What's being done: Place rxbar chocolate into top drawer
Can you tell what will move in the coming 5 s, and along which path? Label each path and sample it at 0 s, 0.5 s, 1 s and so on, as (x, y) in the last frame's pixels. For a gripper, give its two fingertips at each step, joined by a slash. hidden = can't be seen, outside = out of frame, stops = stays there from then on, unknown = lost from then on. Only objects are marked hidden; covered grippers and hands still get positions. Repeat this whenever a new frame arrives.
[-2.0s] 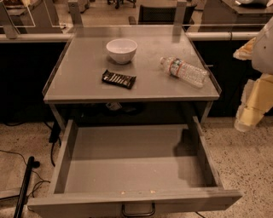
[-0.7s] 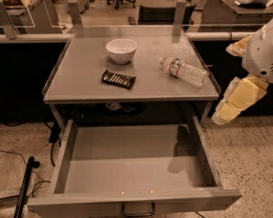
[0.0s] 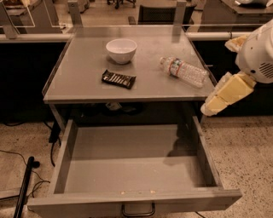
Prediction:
robot gripper: (204, 112)/(226, 44) (200, 109)/(222, 42) (181, 101)/(197, 35) (164, 97)/(173, 38) (151, 97)/(157, 43) (139, 98)/(146, 48) (126, 99)/(131, 55) (118, 98)/(124, 57) (114, 96)/(122, 58) (113, 97)/(122, 61) (112, 97)/(121, 63)

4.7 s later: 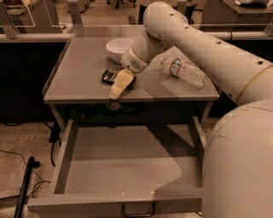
black rxbar chocolate bar: (119, 80) (119, 80) (118, 81) (118, 84) (117, 86) (117, 86) (124, 86) (134, 93) (144, 112) (151, 125) (150, 129)
robot gripper: (113, 98)/(122, 61) (112, 96)/(120, 65) (112, 94)/(118, 70) (112, 91)/(115, 77) (111, 90)/(114, 79) (111, 90)/(114, 79) (117, 91)/(121, 78) (127, 99)/(130, 83) (137, 118)/(141, 101) (144, 131)/(148, 113) (143, 135)/(146, 118)

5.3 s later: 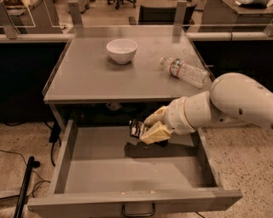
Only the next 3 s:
black rxbar chocolate bar: (148, 133) (149, 140) (149, 148) (149, 155) stops
robot gripper: (142, 139)/(145, 122) (142, 146)/(146, 130) (143, 153)/(147, 138) (143, 159)/(148, 145) (142, 160)/(147, 146) (142, 163)/(151, 141) (140, 174)/(162, 129)

